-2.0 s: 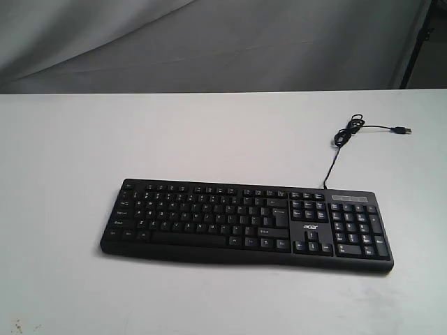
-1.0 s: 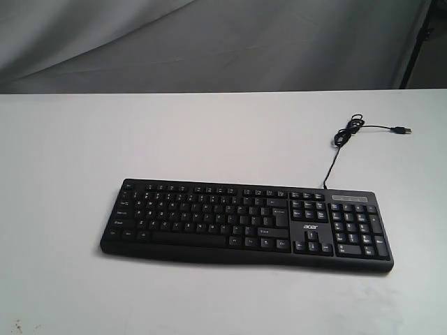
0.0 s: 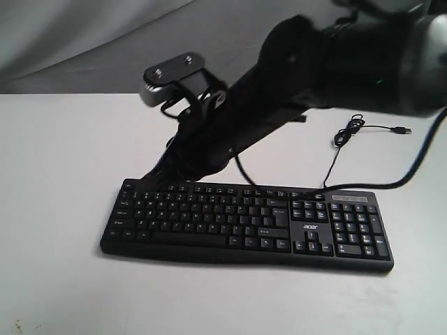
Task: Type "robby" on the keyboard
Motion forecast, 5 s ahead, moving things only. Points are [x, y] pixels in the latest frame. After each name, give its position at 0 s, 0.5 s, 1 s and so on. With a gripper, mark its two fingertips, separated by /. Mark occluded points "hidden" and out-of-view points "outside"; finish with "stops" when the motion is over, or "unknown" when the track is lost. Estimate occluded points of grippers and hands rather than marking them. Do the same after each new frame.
robot's right gripper: [164, 174]/[164, 174] [160, 196]/[160, 196] [167, 195]/[167, 195] [168, 203]/[168, 203] [169, 204]/[169, 204] [169, 205]/[169, 205] [218, 197]/[218, 197] [227, 197]/[227, 197] [225, 200]/[225, 200] [226, 206]/[226, 206] [227, 207]/[227, 207]

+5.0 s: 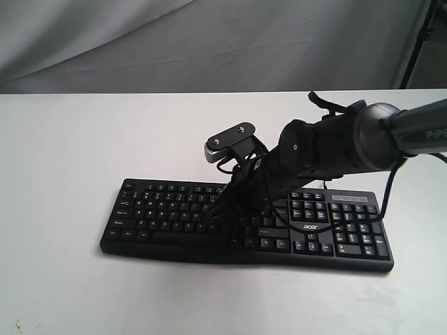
robot's right gripper: [227, 207]/[227, 207] [186, 223]/[186, 223] [185, 220]/[185, 220] [185, 225]/[185, 225] [185, 226]/[185, 226] [182, 217]/[182, 217] [185, 226]/[185, 226] [186, 198]/[186, 198] [192, 201]/[192, 201] [194, 207]/[194, 207] [193, 205]/[193, 205]

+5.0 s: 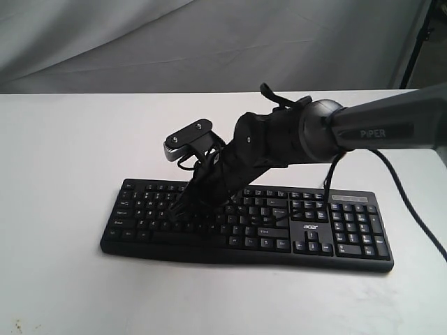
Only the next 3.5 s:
robot's right gripper: [193, 205]/[193, 205] [208, 150]/[208, 150] [291, 220]/[291, 220] [385, 170]/[385, 170] outside outside stops

